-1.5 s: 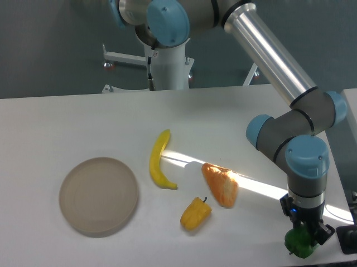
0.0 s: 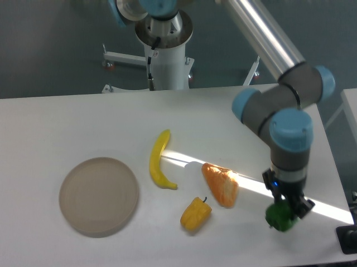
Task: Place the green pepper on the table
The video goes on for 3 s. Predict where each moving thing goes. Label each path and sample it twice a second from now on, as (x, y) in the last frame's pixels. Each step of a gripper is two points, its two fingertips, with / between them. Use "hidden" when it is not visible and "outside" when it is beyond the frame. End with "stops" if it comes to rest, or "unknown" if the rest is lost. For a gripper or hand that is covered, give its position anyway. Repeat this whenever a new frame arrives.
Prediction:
green pepper: (281, 216) (261, 191) (241, 166) (221, 141) (216, 146) (219, 146) (221, 147)
robot gripper: (278, 206)/(295, 218) (259, 181)/(274, 193) (239, 156)/(254, 169) (220, 132)/(233, 144) (216, 136)/(229, 148) (219, 134)/(236, 150) (223, 132)/(243, 152)

